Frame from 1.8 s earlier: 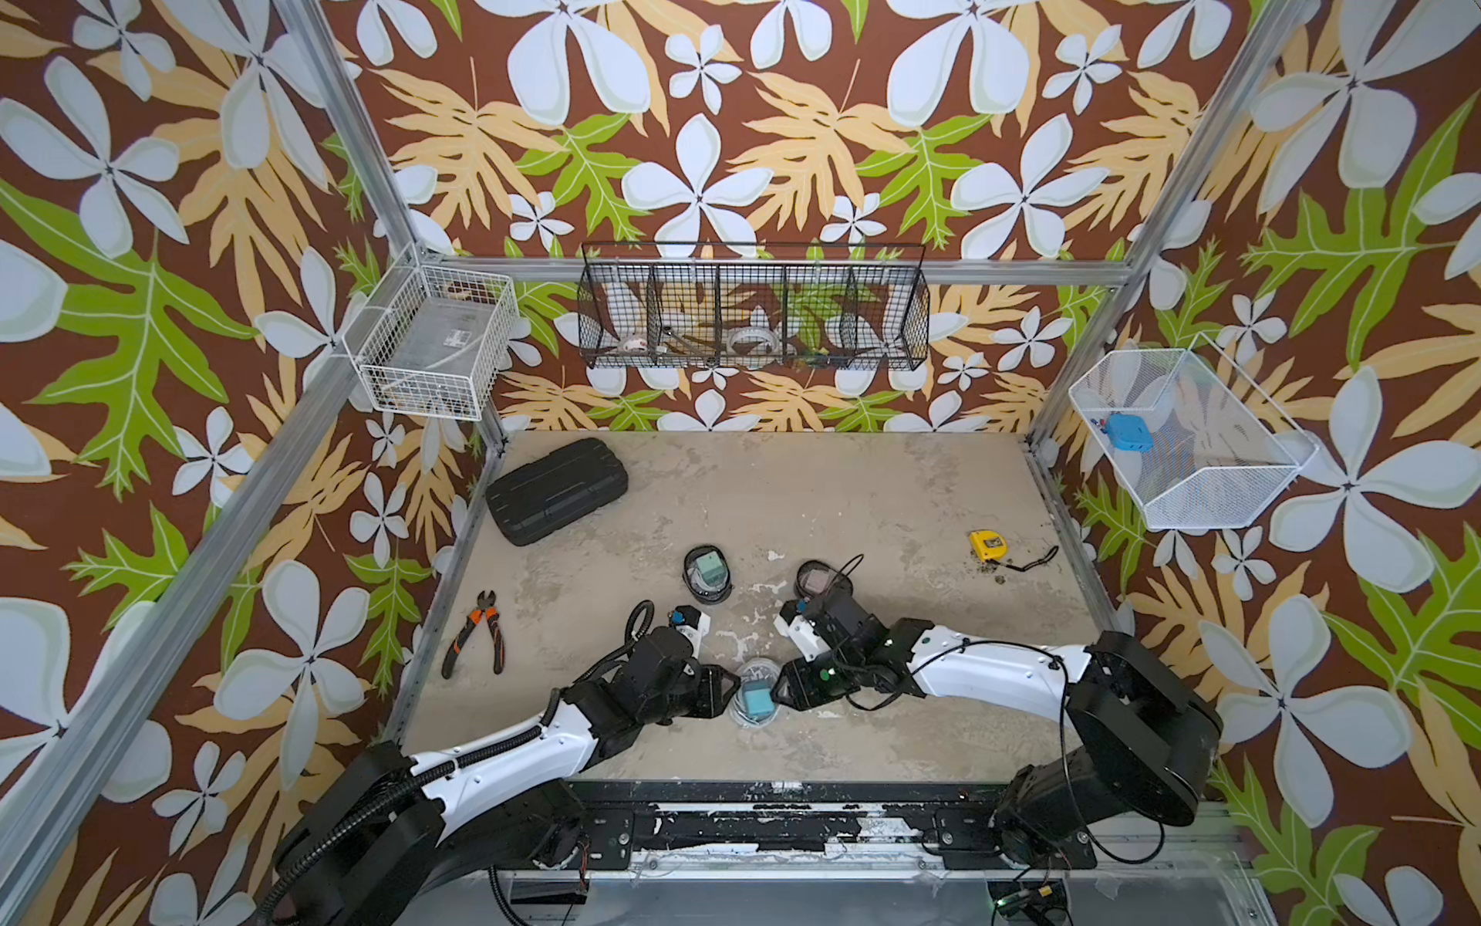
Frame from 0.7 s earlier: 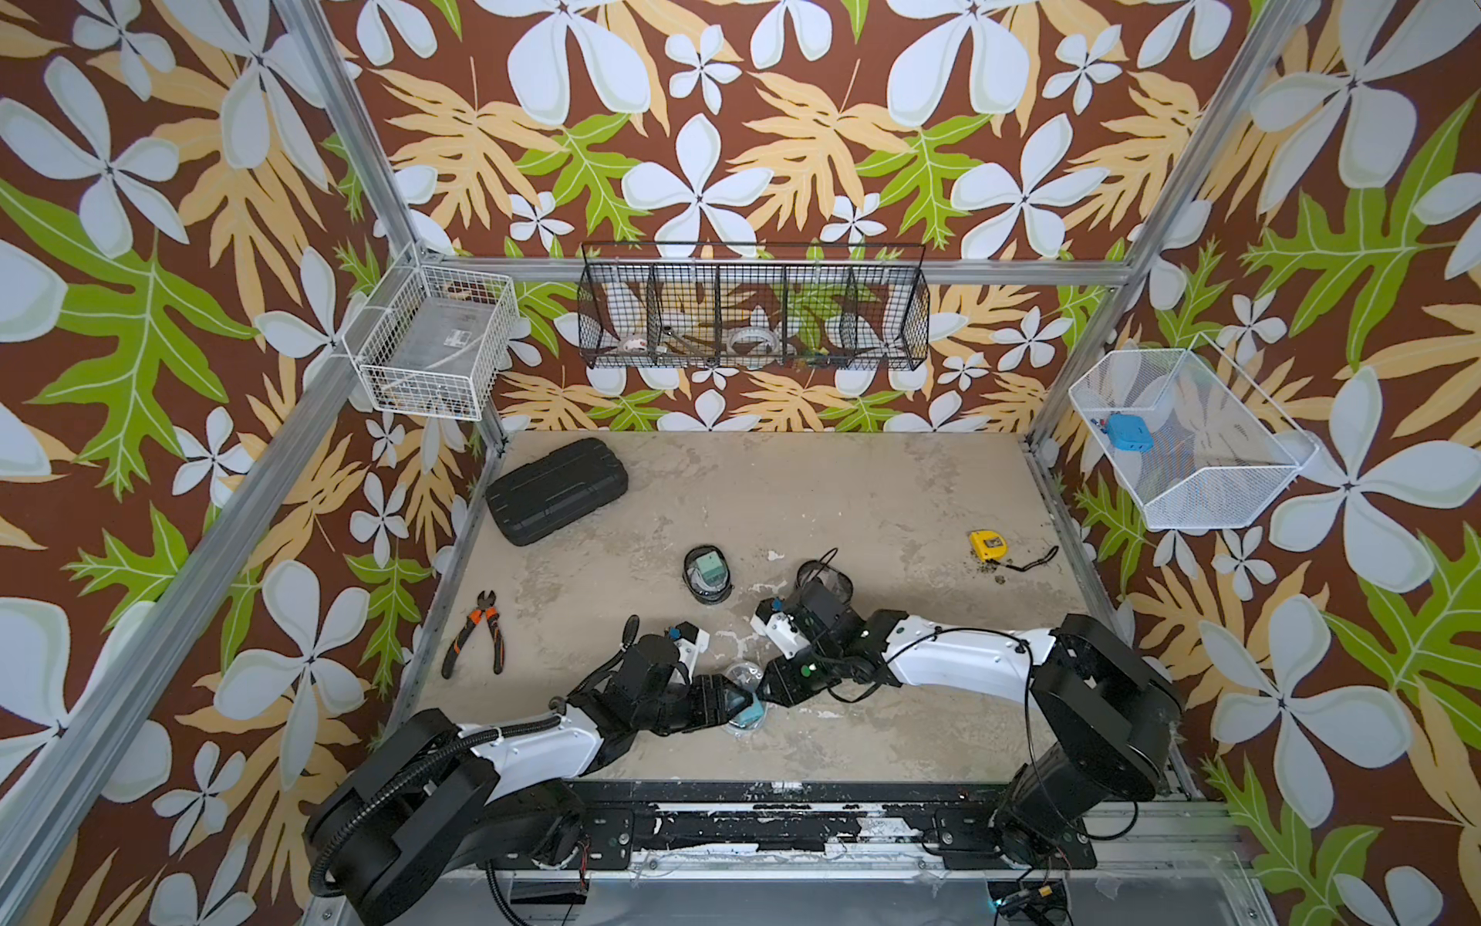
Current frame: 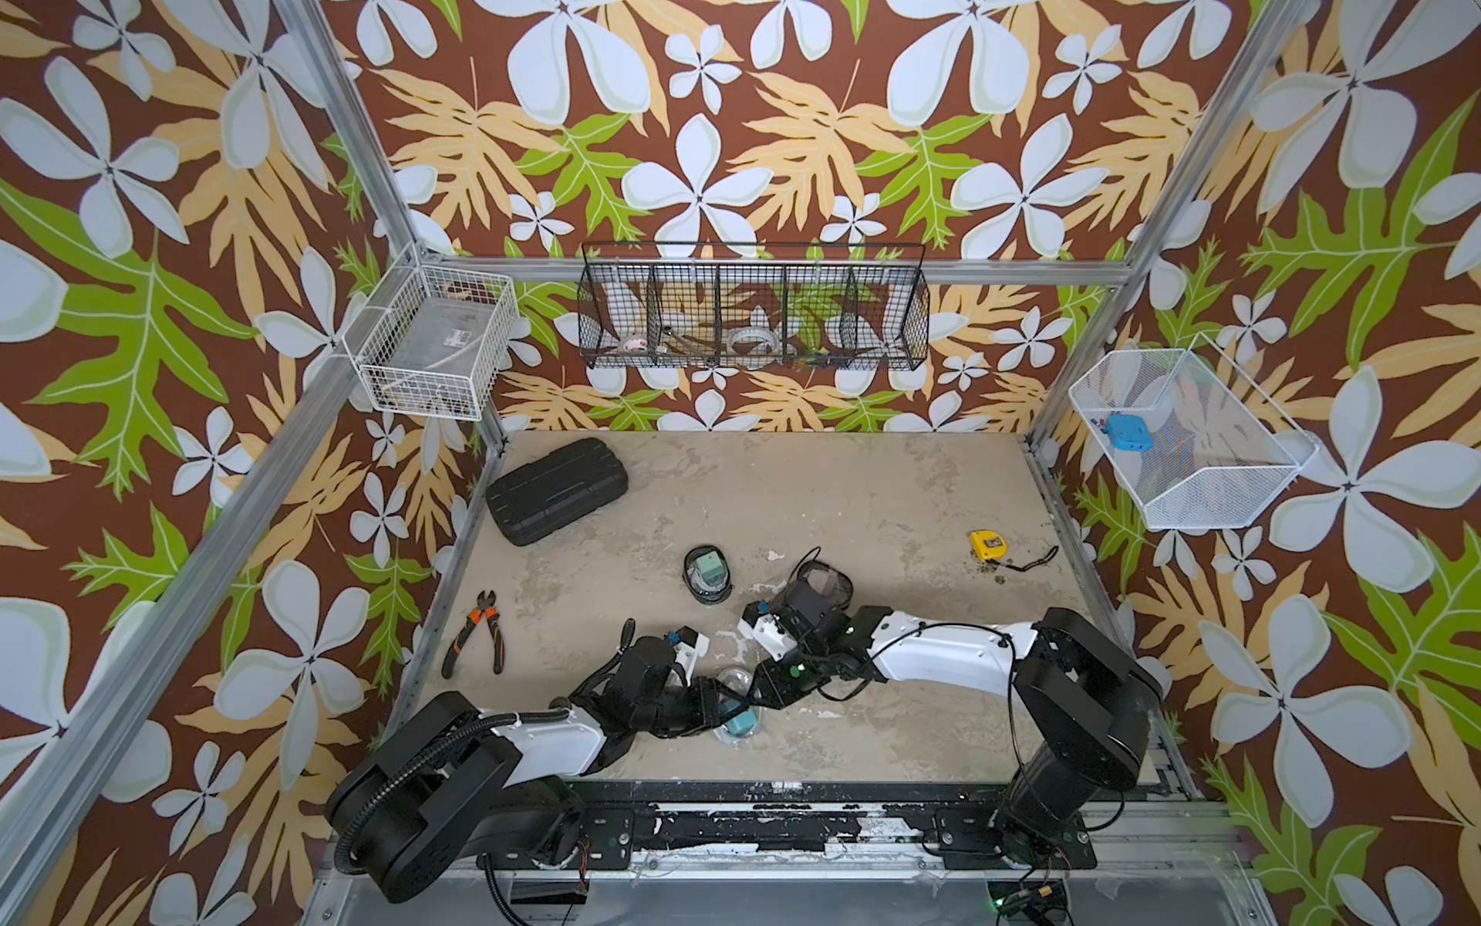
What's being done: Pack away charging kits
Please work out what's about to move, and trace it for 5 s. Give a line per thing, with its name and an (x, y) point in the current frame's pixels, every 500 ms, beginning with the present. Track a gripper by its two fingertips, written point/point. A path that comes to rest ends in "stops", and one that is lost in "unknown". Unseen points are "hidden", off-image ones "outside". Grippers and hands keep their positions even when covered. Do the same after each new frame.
clear bag with teal charger and white cable: (736, 704) (734, 681) (731, 660) (729, 653) (729, 649) (731, 644) (733, 644) (735, 644) (732, 640) (727, 635) (735, 646)
robot's left gripper: (734, 711)/(747, 706) (732, 684)/(740, 678) (738, 657)/(743, 648) (735, 656)/(738, 644) (735, 652)/(738, 640) (736, 648)/(739, 636) (740, 648)/(743, 636) (743, 642)/(748, 631) (738, 644)/(744, 634) (731, 637)/(738, 627) (742, 651)/(748, 645)
robot's right gripper: (748, 701)/(757, 696) (760, 694)/(773, 684) (750, 701)/(761, 687) (738, 694)/(750, 678) (736, 689)/(747, 675) (744, 676)/(746, 674) (754, 677)/(755, 676) (761, 674)/(762, 673) (764, 680)/(765, 679) (787, 700)/(788, 699) (766, 656)/(781, 635)

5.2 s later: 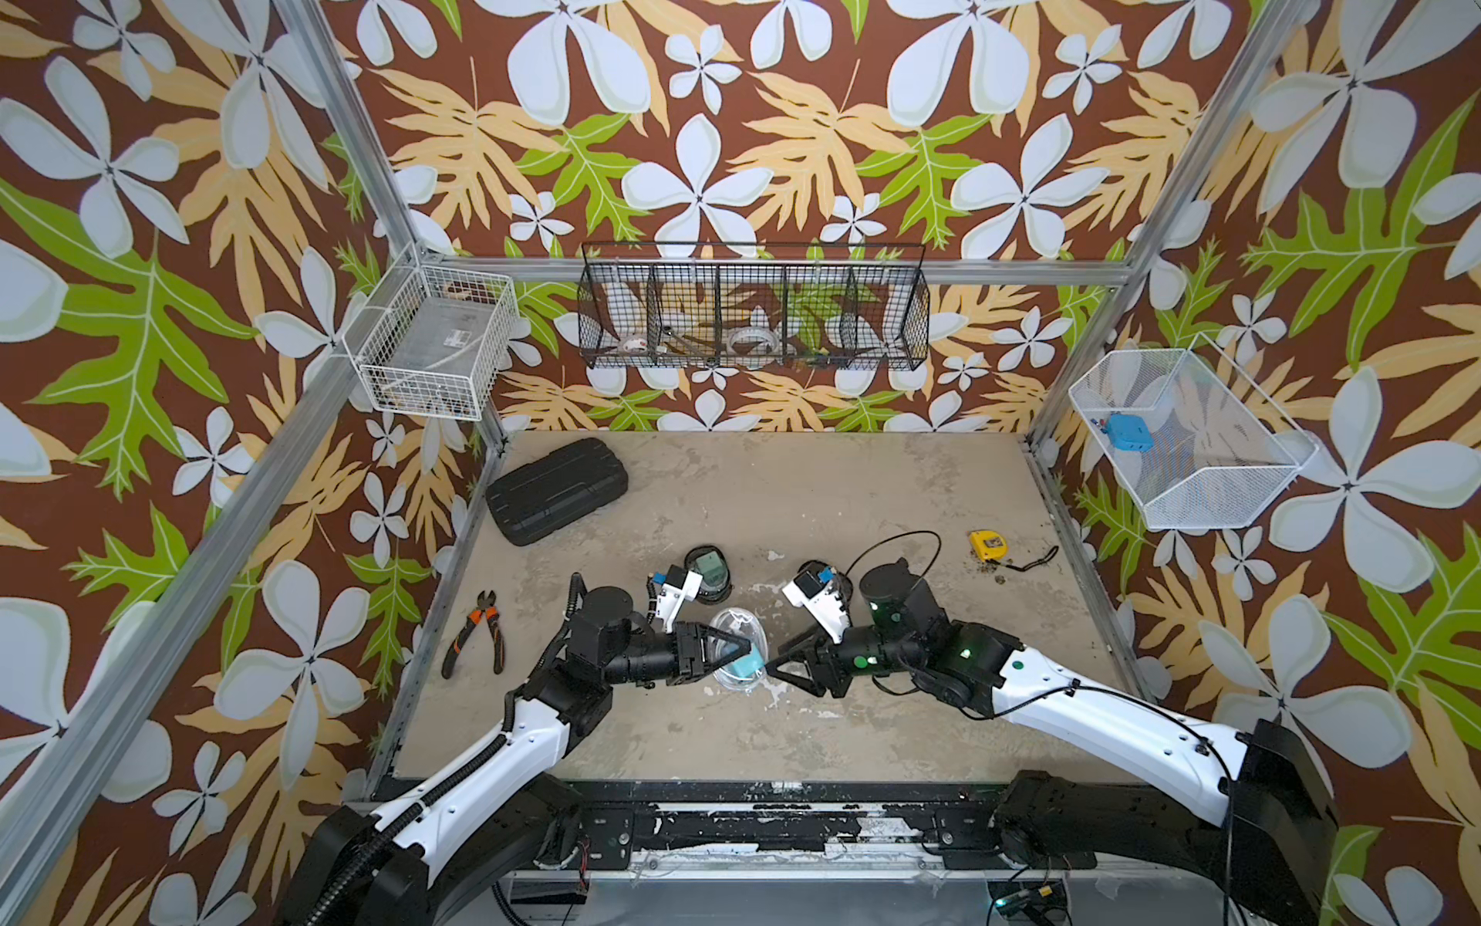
clear bag with teal charger and white cable: (736, 648) (734, 651) (732, 651) (731, 644) (728, 628) (722, 616) (723, 616) (720, 616) (720, 614) (724, 624) (749, 644)
robot's left gripper: (742, 650)/(748, 646) (742, 653)/(747, 649) (739, 655)/(745, 648) (743, 650)/(747, 645) (733, 625)/(738, 615) (728, 613)/(733, 600) (726, 614)/(731, 601) (725, 616)/(729, 603) (725, 614)/(730, 600) (730, 625)/(737, 613) (743, 657)/(750, 652)
robot's right gripper: (768, 669)/(779, 654) (756, 674)/(760, 668) (747, 678)/(749, 676) (738, 673)/(740, 671) (742, 674)/(749, 660) (730, 666)/(741, 651) (717, 653)/(728, 640) (720, 651)/(721, 650) (734, 647)/(735, 646) (762, 631)/(763, 630) (764, 617)/(764, 617)

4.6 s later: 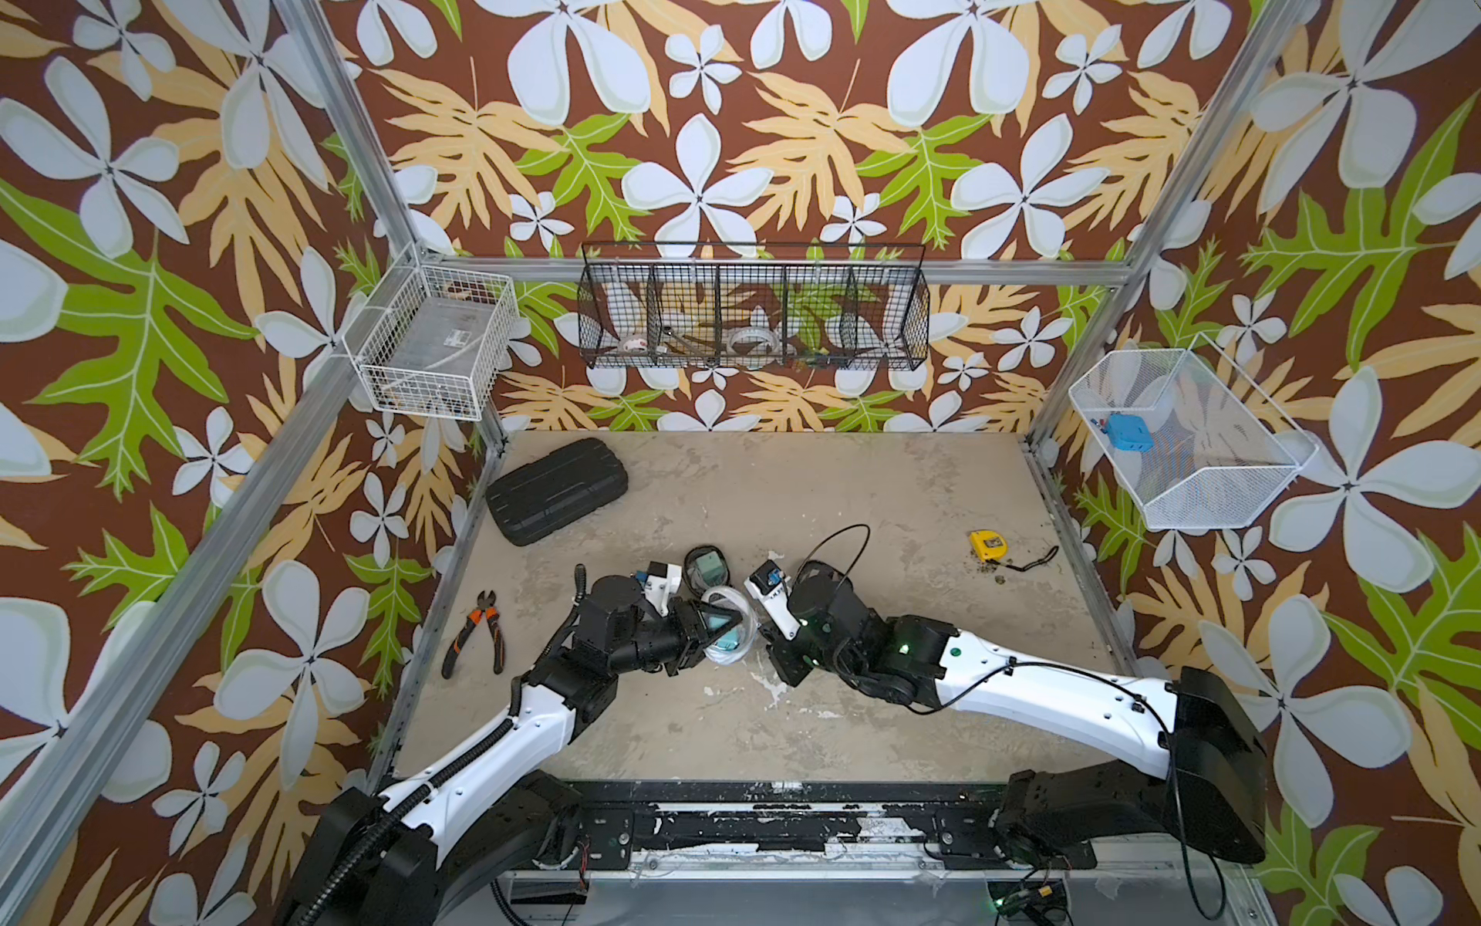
clear bag with teal charger and white cable: (724, 625) (753, 647) (781, 669) (780, 662) (773, 646) (766, 630) (761, 611) (750, 588) (753, 593) (757, 600) (761, 607)
robot's left gripper: (733, 629)/(740, 618) (746, 657)/(753, 654) (787, 670)/(795, 677) (789, 674)/(798, 683) (771, 662)/(783, 675) (763, 632)/(773, 634) (761, 596)/(766, 591) (746, 574)/(750, 568) (764, 591)/(768, 582) stops
robot's right gripper: (765, 628)/(765, 628) (768, 619)/(768, 618) (791, 629)/(808, 598) (794, 662)/(799, 647) (788, 649)/(788, 648) (789, 618)/(790, 618) (781, 603)/(781, 604) (791, 591)/(797, 593) (799, 618)/(811, 607) (790, 644)/(799, 630) (788, 639)/(799, 624)

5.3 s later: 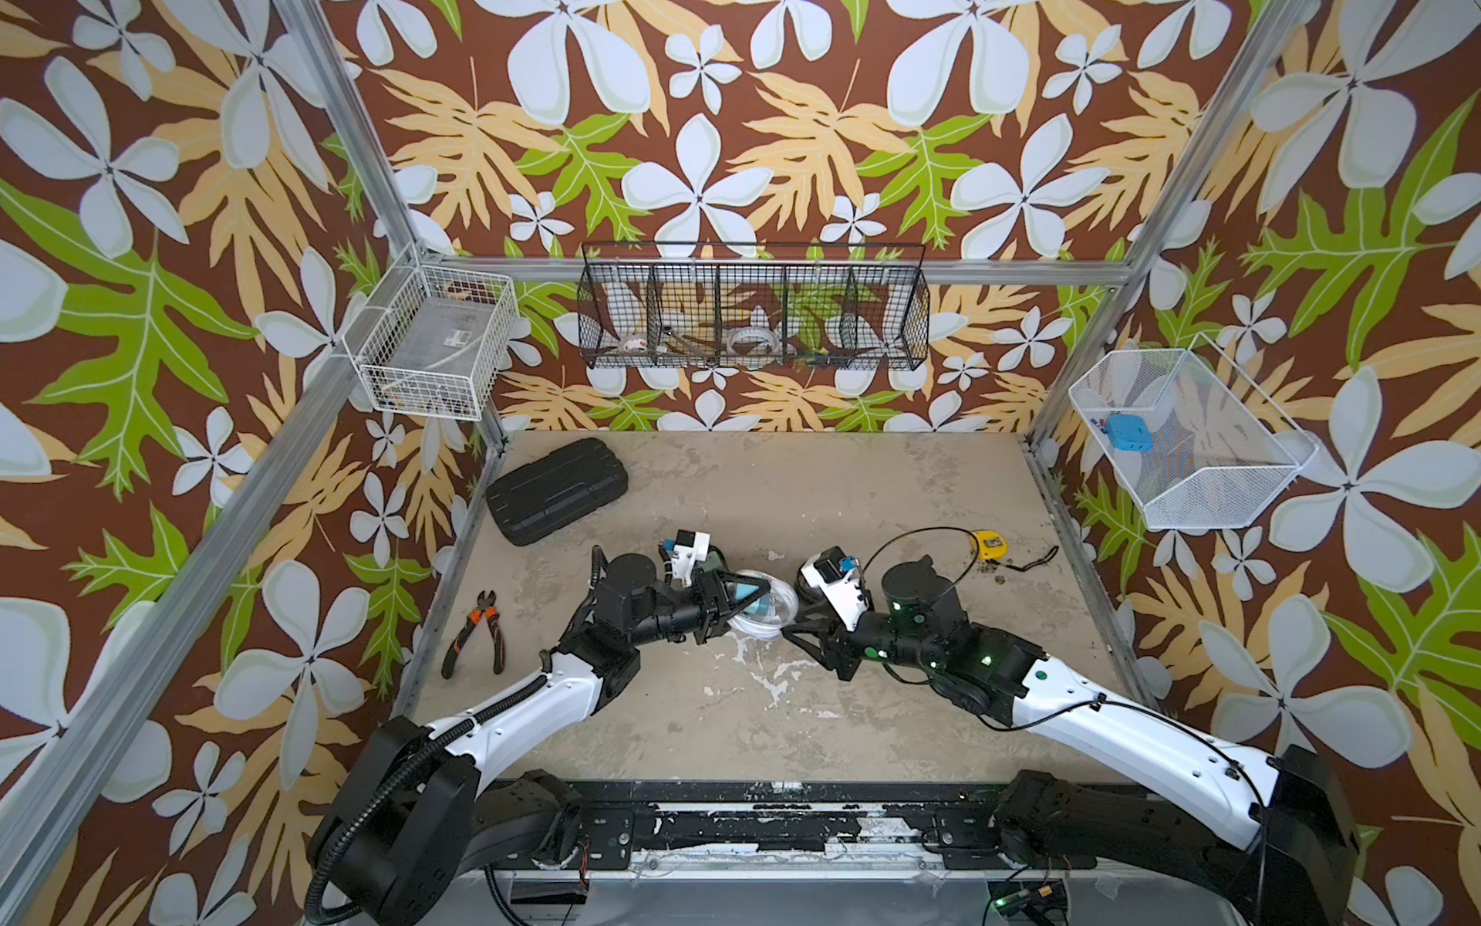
clear bag with teal charger and white cable: (761, 607) (759, 607) (759, 607) (759, 605) (760, 607) (757, 616) (750, 627) (746, 634) (742, 634) (738, 618) (740, 616)
robot's left gripper: (763, 597)/(768, 586) (762, 597)/(766, 586) (762, 596)/(767, 585) (762, 595)/(766, 584) (763, 597)/(767, 586) (763, 607)/(769, 602) (756, 618)/(766, 617) (756, 626)/(764, 628) (747, 617)/(760, 616) (756, 601)/(760, 599) (759, 599)/(761, 592)
robot's right gripper: (783, 631)/(793, 617) (780, 634)/(790, 621) (780, 635)/(788, 623) (782, 628)/(783, 626) (800, 611)/(801, 610) (793, 610)/(793, 608) (794, 642)/(806, 614) (773, 646)/(774, 643) (774, 653)/(774, 653) (766, 633)/(767, 632) (798, 626)/(804, 615)

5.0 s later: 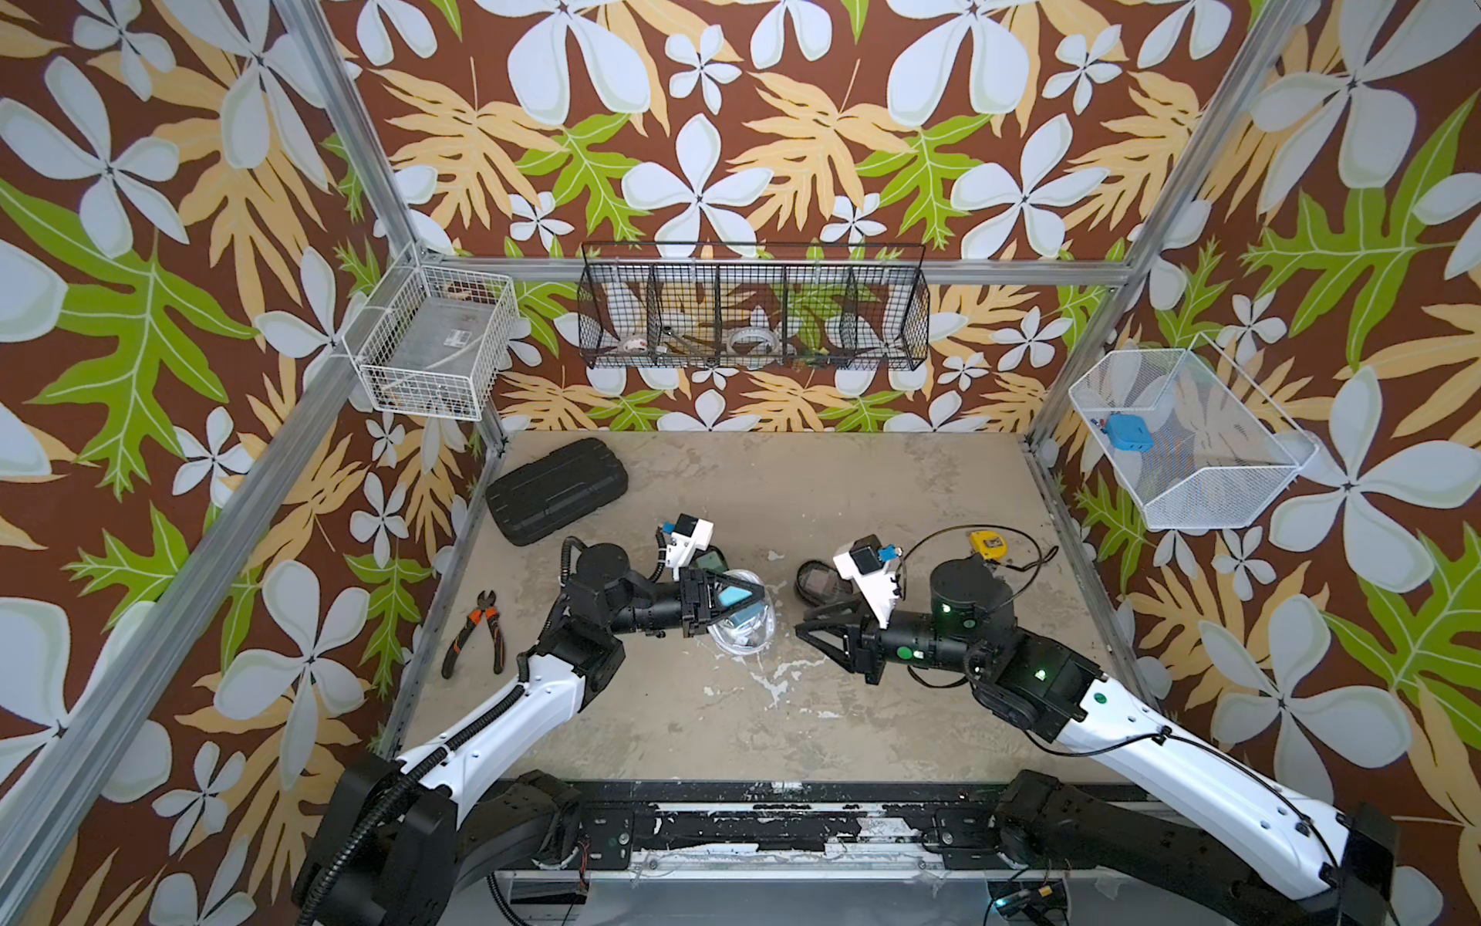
clear bag with teal charger and white cable: (740, 616) (740, 618) (740, 620) (738, 618) (736, 616) (738, 620) (741, 644) (734, 662) (723, 666) stops
robot's left gripper: (760, 599)/(762, 592) (760, 604)/(762, 597) (760, 606)/(762, 598) (760, 605)/(761, 598) (758, 602)/(759, 594) (754, 604)/(756, 598) (738, 608)/(746, 602) (741, 648)/(754, 644) (674, 644)/(724, 635) (605, 576)/(664, 566) (550, 583)/(609, 575)
robot's right gripper: (796, 630)/(804, 618) (780, 647)/(790, 623) (768, 650)/(776, 629) (767, 640)/(768, 639) (771, 624)/(772, 623) (778, 611)/(779, 610) (781, 628)/(812, 593) (804, 578)/(852, 548) (835, 560)/(887, 532) (899, 515)/(960, 499) (942, 573)/(1001, 573)

